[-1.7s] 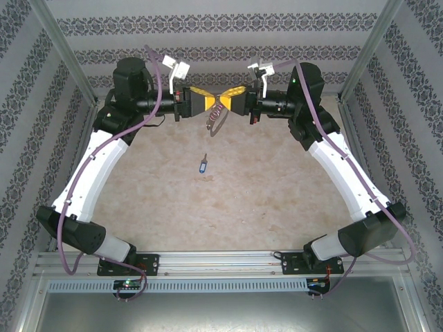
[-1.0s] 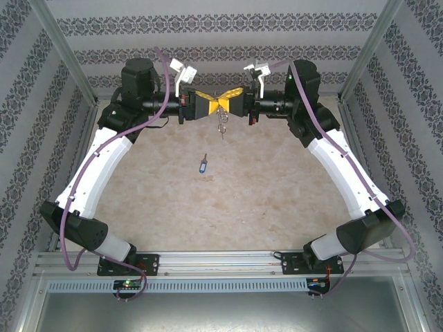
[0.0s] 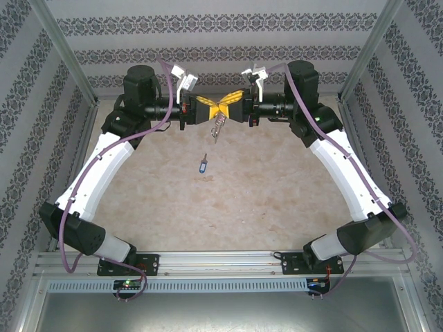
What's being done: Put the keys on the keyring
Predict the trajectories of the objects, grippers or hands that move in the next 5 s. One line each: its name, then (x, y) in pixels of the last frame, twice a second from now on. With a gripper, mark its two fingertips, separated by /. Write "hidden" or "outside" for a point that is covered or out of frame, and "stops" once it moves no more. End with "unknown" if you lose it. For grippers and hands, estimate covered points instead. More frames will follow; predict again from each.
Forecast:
metal plate with keyrings: (220, 121) (221, 119) (221, 117) (221, 117) (221, 119) (221, 118) (222, 109) (225, 104) (228, 100) (224, 107) (223, 123)
robot's left gripper: (219, 110)/(219, 110) (220, 105)/(220, 105) (219, 103)/(219, 103) (219, 104)/(219, 104) (220, 106)/(220, 106) (218, 103)/(218, 104) (210, 87)/(210, 91) (216, 86)/(215, 89) (225, 88)/(224, 90) (227, 89)/(227, 89) (220, 108)/(220, 108)
robot's right gripper: (219, 108)/(220, 105) (225, 102)/(227, 98) (228, 100)/(229, 96) (227, 100)/(228, 96) (221, 103)/(222, 99) (221, 101)/(221, 101) (225, 92)/(225, 91) (230, 84)/(230, 83) (229, 85)/(229, 84) (230, 88)/(230, 87) (236, 109)/(239, 104)

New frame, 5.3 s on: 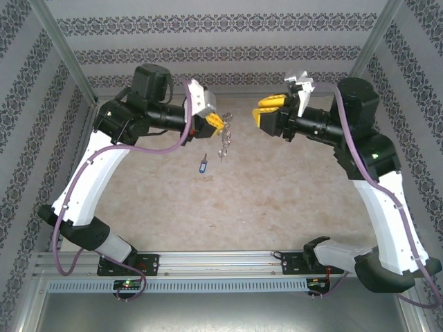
metal plate with keyrings: (225, 137) (229, 158) (232, 159) (234, 161) (231, 163) (226, 153) (221, 142) (220, 127) (220, 125) (221, 123) (224, 121)
robot's left gripper: (223, 127)/(223, 127) (226, 148)/(226, 148) (229, 150)/(229, 150) (230, 152)/(230, 152) (230, 155)/(230, 155) (225, 149)/(226, 157) (217, 122)/(218, 127) (217, 114)/(217, 117) (221, 106)/(221, 109) stops
robot's right gripper: (253, 113)/(259, 105) (251, 146)/(257, 136) (240, 150)/(245, 142) (232, 157)/(235, 148) (233, 156)/(233, 156) (231, 150)/(231, 149) (224, 128)/(224, 128) (224, 112)/(224, 112) (224, 110)/(224, 109) (225, 107)/(225, 107) (227, 106)/(227, 105)

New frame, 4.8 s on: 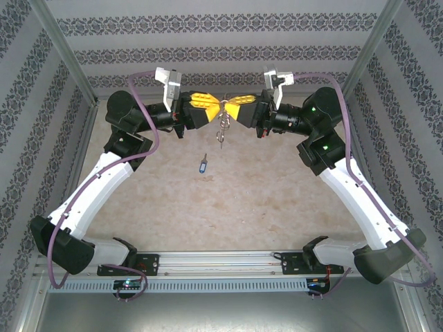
metal plate with keyrings: (224, 121) (224, 121) (224, 118) (225, 115) (226, 112) (227, 111) (226, 112) (229, 121) (233, 130) (233, 132) (235, 125)
robot's left gripper: (219, 104)/(219, 107) (219, 103)/(219, 106) (220, 103)/(220, 108) (220, 100)/(220, 105) (222, 97)/(221, 102) (227, 91)/(227, 96) (227, 94)/(227, 94) (225, 104)/(225, 104) (229, 123)/(229, 123) (230, 125)/(230, 125) (231, 126)/(231, 126)
robot's right gripper: (227, 106)/(227, 106) (227, 105)/(227, 105) (227, 101)/(227, 101) (228, 100)/(228, 100) (230, 97)/(230, 96) (231, 93)/(231, 93) (231, 93)/(231, 92) (235, 109)/(238, 103) (243, 124)/(246, 117) (235, 131)/(238, 124) (237, 127)/(237, 126)

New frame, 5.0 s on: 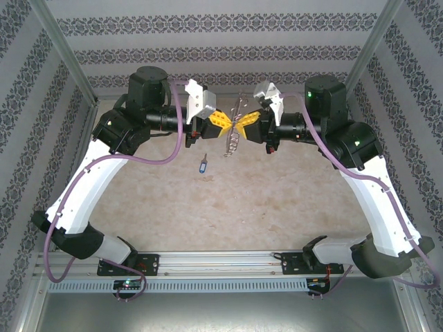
metal plate with keyrings: (235, 125) (234, 127) (227, 124) (225, 125) (221, 126) (219, 127) (222, 125) (225, 124) (228, 123) stops
robot's left gripper: (231, 126)/(231, 126) (231, 123)/(231, 123) (227, 114)/(227, 114) (226, 114)/(226, 114) (225, 114)/(225, 114) (225, 114)/(225, 114) (226, 112)/(226, 112) (227, 112)/(227, 112) (225, 108)/(225, 108) stops
robot's right gripper: (237, 127)/(237, 126) (235, 128)/(235, 128) (230, 124)/(230, 123) (227, 123)/(228, 122) (223, 124)/(223, 124) (224, 125)/(224, 123) (225, 124)/(228, 117) (238, 121)/(242, 114) (238, 122)/(242, 116) (236, 118)/(239, 113) (233, 119)/(236, 113)

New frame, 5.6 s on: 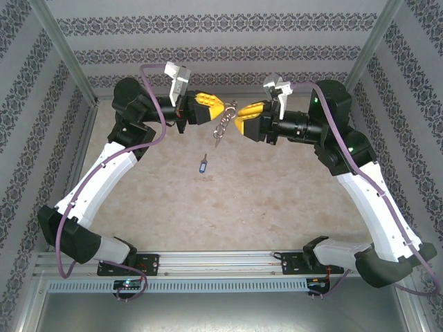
metal plate with keyrings: (226, 123) (225, 123) (224, 122) (224, 122) (225, 123) (225, 125) (224, 126) (222, 128) (218, 135) (207, 149) (197, 165)
robot's left gripper: (223, 106)/(223, 106) (222, 106)/(222, 106) (222, 107)/(222, 107) (221, 106)/(221, 106) (221, 107)/(221, 107) (222, 110)/(222, 110) (223, 110)/(223, 110) (223, 110)/(223, 110) (214, 125)/(214, 125) (201, 138)/(201, 138) (189, 153)/(189, 153)
robot's right gripper: (235, 121)/(239, 115) (236, 122)/(239, 115) (237, 122)/(240, 115) (249, 114)/(254, 108) (242, 110)/(246, 105) (232, 113)/(233, 109) (229, 111)/(229, 110) (228, 114)/(229, 109) (239, 95)/(245, 92) (231, 116)/(241, 115) (210, 140)/(225, 138)

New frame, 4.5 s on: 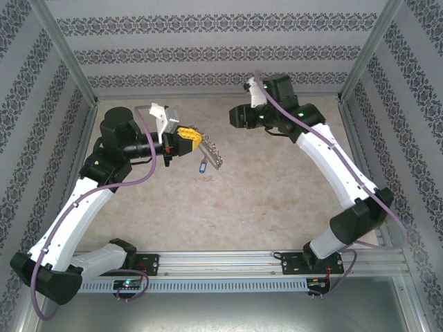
metal plate with keyrings: (207, 149) (197, 165) (183, 162) (182, 159) (183, 159) (186, 159) (186, 158) stops
robot's left gripper: (201, 138)/(201, 138) (189, 153)/(189, 153) (178, 152)/(178, 152) (176, 151)/(176, 151) (176, 150)/(176, 150) stops
robot's right gripper: (230, 117)/(241, 115) (210, 140)/(224, 138) (197, 148)/(212, 148) (196, 161)/(206, 160) (197, 163)/(204, 162) (199, 166)/(206, 164) (201, 168)/(208, 165) (207, 169)/(211, 168) (214, 170)/(216, 169) (211, 165)/(218, 163) (210, 172)/(217, 171)

